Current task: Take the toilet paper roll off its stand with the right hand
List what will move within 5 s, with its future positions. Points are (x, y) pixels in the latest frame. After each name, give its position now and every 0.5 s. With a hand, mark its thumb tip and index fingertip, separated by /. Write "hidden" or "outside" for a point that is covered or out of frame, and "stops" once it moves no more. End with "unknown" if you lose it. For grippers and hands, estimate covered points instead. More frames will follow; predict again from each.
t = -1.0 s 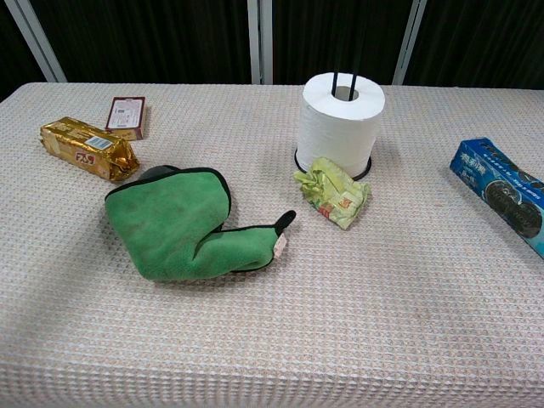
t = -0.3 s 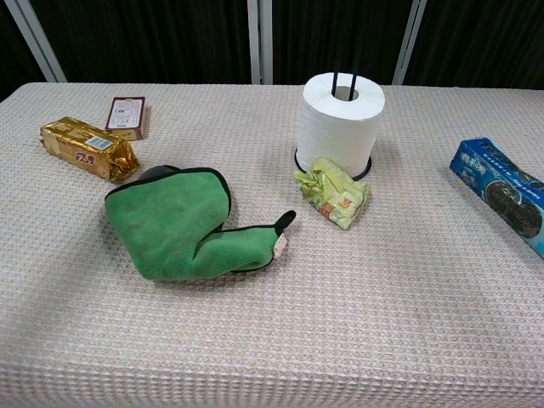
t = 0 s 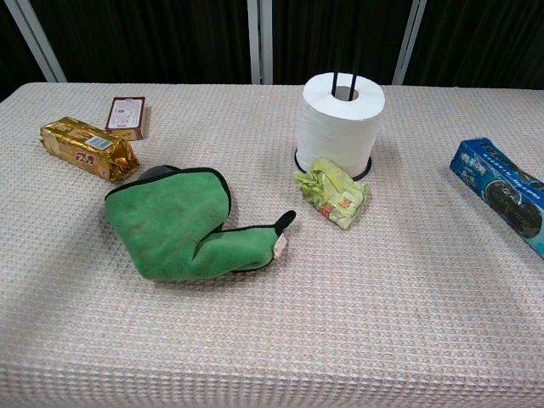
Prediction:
white toilet paper roll: (339, 125) (339, 125) (339, 125) (339, 125) (335, 124) (340, 113) (335, 58) (340, 17) hidden hidden (420, 61)
black wire roll stand: (338, 112) (338, 112) (338, 112) (338, 112) (337, 111) (338, 111) (327, 107) (321, 106) stops
right robot hand: outside (476, 133)/(478, 59) (410, 133)/(415, 73) (365, 137)/(371, 79) (346, 131)/(351, 78) (350, 111)/(355, 64) (349, 54)/(358, 4) outside outside outside (510, 27)/(438, 0)
left robot hand: outside outside outside outside outside outside outside (7, 57)/(0, 0) (13, 59)/(0, 0) (19, 62)/(1, 0) (36, 86)/(22, 2)

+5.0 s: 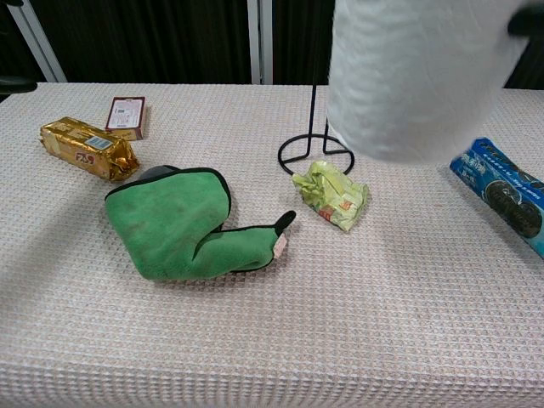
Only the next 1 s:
white toilet paper roll: (420, 61) (421, 199) (417, 236)
right robot hand: (510, 27)/(438, 0) (483, 192)/(403, 122) (470, 242)/(395, 164)

